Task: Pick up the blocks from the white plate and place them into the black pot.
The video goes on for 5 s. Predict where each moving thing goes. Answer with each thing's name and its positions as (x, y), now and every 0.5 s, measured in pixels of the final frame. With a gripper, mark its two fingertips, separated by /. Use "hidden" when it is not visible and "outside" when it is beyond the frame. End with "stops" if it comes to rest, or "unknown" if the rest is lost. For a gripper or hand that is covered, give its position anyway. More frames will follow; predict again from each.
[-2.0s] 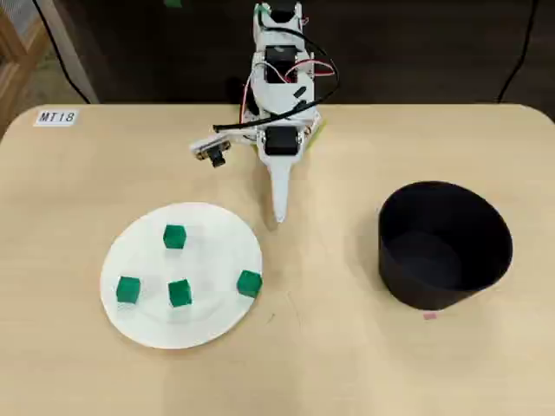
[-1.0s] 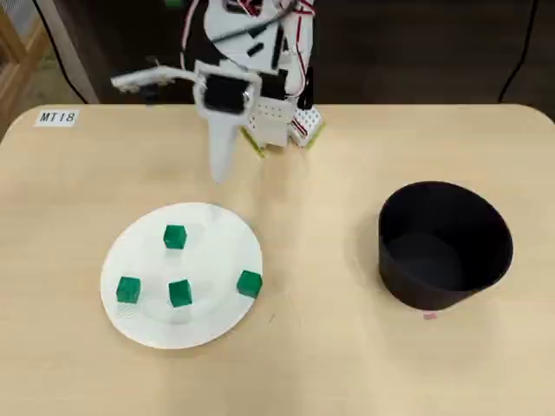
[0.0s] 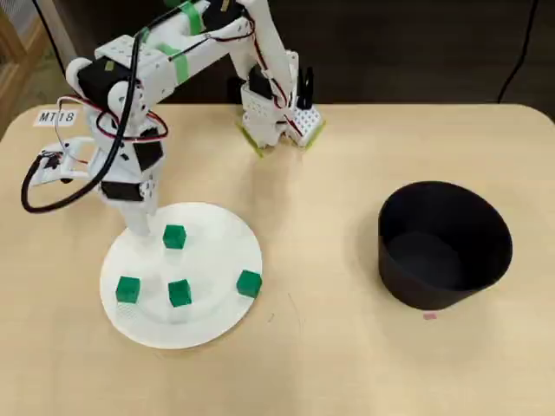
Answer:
green cube: (128, 289) (128, 289) (128, 289) (128, 289) (128, 289) (128, 287) (127, 276) (275, 200) (403, 189) (446, 206) (445, 231)
gripper: (152, 214)/(146, 233) (147, 229)/(126, 275) (143, 250)/(119, 300) (139, 267)/(117, 312) (144, 276)/(126, 312) (141, 284)/(132, 297) (128, 284)/(118, 297) (273, 217)/(274, 223) (428, 198)/(441, 201) (460, 207)/(474, 209) (453, 210)/(485, 215)

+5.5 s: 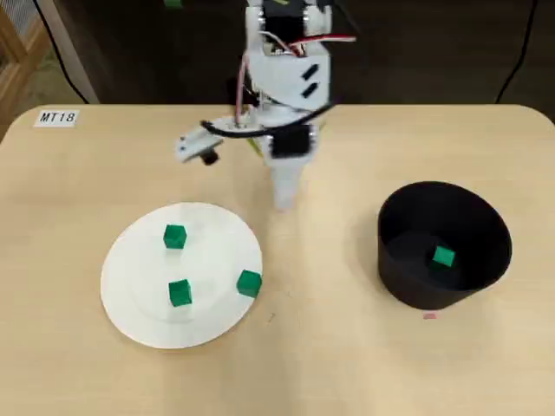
green cube: (174, 237) (174, 237) (174, 237) (174, 237) (174, 237) (175, 234) (173, 233) (228, 230) (323, 224) (419, 219) (450, 233)
gripper: (283, 211)/(283, 211) (208, 190)/(208, 190) (192, 209)/(192, 209) (178, 216)/(169, 232) (177, 218)/(165, 242) (184, 222)/(173, 247) (182, 226)/(177, 236) (194, 242)/(188, 250) (406, 197)/(417, 199) (458, 202)/(472, 202) (450, 221)/(464, 222)

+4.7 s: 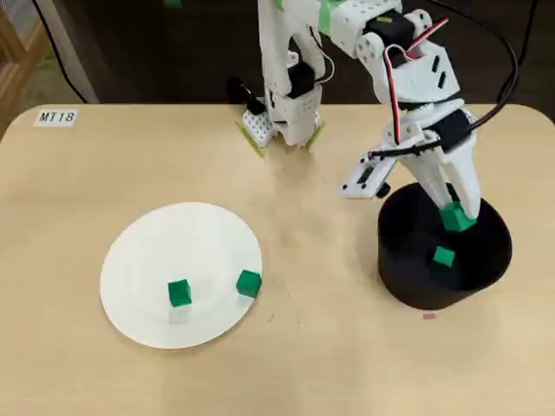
green cube: (457, 217) (445, 256) (423, 279) (412, 278) stops
green cube: (179, 293) (179, 293) (179, 293) (179, 293) (179, 293) (179, 293) (179, 293) (178, 290) (183, 277) (315, 228) (473, 177)
gripper: (455, 216)/(470, 217) (448, 223)/(464, 225) (381, 219)/(381, 219) (184, 212)/(184, 212) (165, 243)/(165, 243) (180, 257)/(180, 288) (185, 263)/(182, 310) (187, 269)/(182, 302) (170, 282)/(167, 295) (324, 241)/(332, 249) (478, 123)/(497, 116)

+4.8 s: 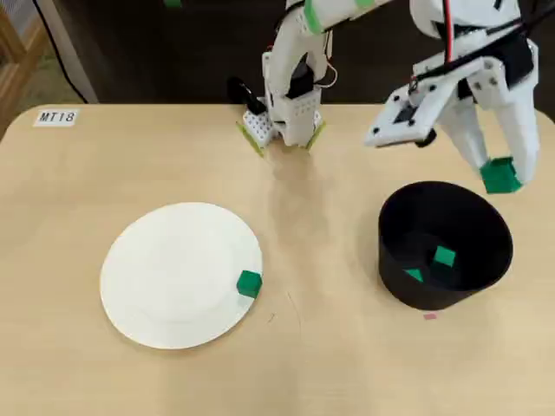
green cube: (500, 175) (432, 179) (436, 205) (443, 233) (442, 288) stops
green cube: (249, 283) (249, 283) (249, 283) (249, 283) (249, 283) (249, 283) (249, 283) (249, 283) (248, 284) (243, 289) (238, 294)
gripper: (490, 188)/(511, 188) (434, 180)/(448, 181) (430, 210)/(444, 214) (435, 223)/(474, 235) (391, 224)/(391, 224) (271, 259)/(271, 259) (248, 250)/(244, 260) (257, 249)/(243, 283) (255, 260)/(239, 298) (252, 268)/(237, 302) (242, 281)/(236, 293)

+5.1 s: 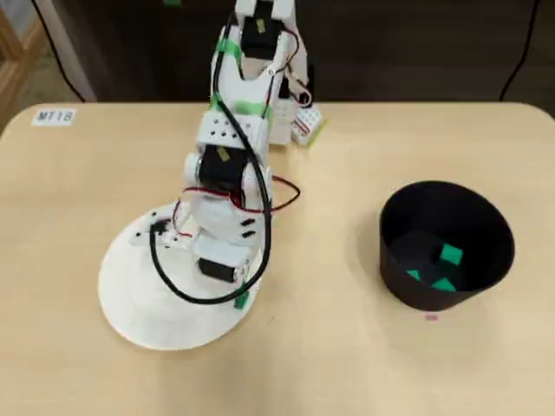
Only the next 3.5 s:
green cube: (450, 255) (450, 255) (450, 255) (446, 253) (432, 245) stops
green cube: (237, 295) (337, 258) (427, 242) (451, 261) (452, 269) stops
gripper: (236, 288)/(230, 301) (352, 258)/(354, 262) (440, 230)/(449, 232) (443, 227)/(472, 230) (304, 219)/(304, 219) (277, 211)/(277, 211) (277, 217)/(277, 217) (275, 217)/(275, 217)

